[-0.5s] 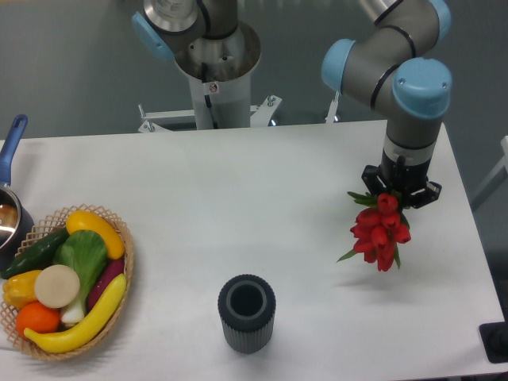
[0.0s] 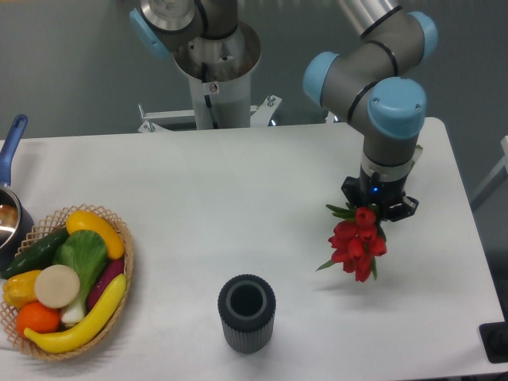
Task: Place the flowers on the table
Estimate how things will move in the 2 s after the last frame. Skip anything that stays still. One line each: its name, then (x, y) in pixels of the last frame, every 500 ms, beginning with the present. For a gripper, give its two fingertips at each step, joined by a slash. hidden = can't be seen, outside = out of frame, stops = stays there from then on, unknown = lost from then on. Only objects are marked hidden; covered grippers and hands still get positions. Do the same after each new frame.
red tulip bouquet: (362, 229) (333, 241) (343, 262) (352, 284) (357, 295)
robot gripper: (371, 218)/(382, 221) (341, 231)/(352, 233) (335, 232)/(360, 239) (330, 233)/(368, 244) (326, 233)/(372, 247)

